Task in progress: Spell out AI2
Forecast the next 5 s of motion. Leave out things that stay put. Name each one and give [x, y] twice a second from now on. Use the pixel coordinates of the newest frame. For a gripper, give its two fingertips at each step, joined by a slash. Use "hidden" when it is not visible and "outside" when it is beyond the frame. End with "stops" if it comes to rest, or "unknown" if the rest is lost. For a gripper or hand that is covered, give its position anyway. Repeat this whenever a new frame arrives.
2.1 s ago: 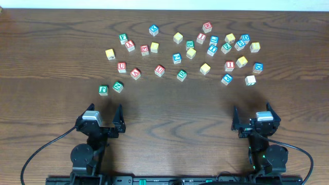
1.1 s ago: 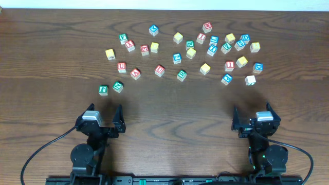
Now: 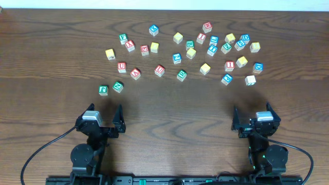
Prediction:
robot's left gripper: [94, 104]/[119, 106] [94, 104]/[119, 106] [93, 105]/[118, 104] [80, 60]/[110, 57] [82, 28]/[111, 23] [83, 22]/[112, 15] [94, 36]/[118, 24] [108, 51]/[130, 41] [125, 57]/[148, 50] [123, 63]/[145, 56] [128, 73]/[148, 65]

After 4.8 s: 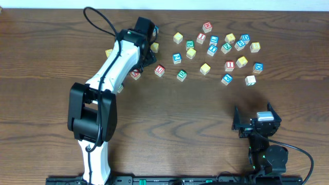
robot's left gripper: [124, 68]/[145, 60] [131, 74]/[150, 65] [131, 80]/[149, 69] [129, 78]/[145, 68] [126, 80]/[142, 69] [129, 78]/[140, 69] [129, 81]/[139, 73] [129, 80]/[140, 72] [130, 77]/[140, 71] [131, 76]/[139, 71] [132, 75]/[137, 72]

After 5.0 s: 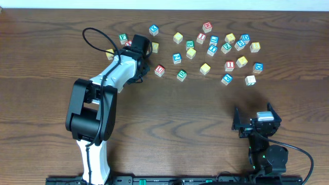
robot's left gripper: [132, 75]/[137, 72] [130, 68]/[136, 66] [126, 74]/[133, 73] [144, 95]/[150, 95] [145, 93]/[151, 93] [146, 93]/[152, 93] [146, 95]/[151, 95] [145, 98]/[151, 98] stops

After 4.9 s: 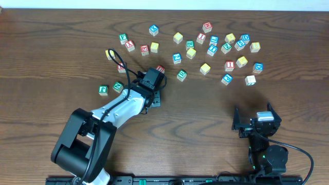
robot's left gripper: [145, 99]/[152, 99] [142, 99]/[155, 99] [139, 90]/[158, 91] [136, 86]/[159, 91] [134, 80]/[158, 85] [121, 76]/[146, 78] stops
robot's right gripper: [236, 106]/[265, 103] [236, 106]/[265, 103] [236, 106]/[265, 103] [236, 106]/[265, 103] [236, 106]/[265, 103] [236, 106]/[265, 103] [238, 105]/[268, 104] [240, 103]/[270, 102] [244, 81]/[276, 78] [233, 31]/[262, 27] [229, 42]/[255, 44]

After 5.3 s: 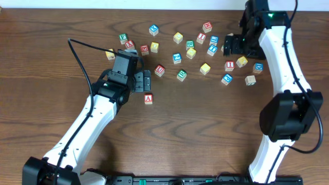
robot's right gripper: [225, 54]/[250, 57] [227, 58]/[250, 61] [220, 63]/[239, 65] [219, 62]/[237, 64] [219, 64]/[236, 66] [224, 69]/[239, 71] [227, 69]/[238, 71] [225, 69]/[235, 70] [224, 64]/[234, 65] [223, 65]/[232, 66] [219, 65]/[227, 66]

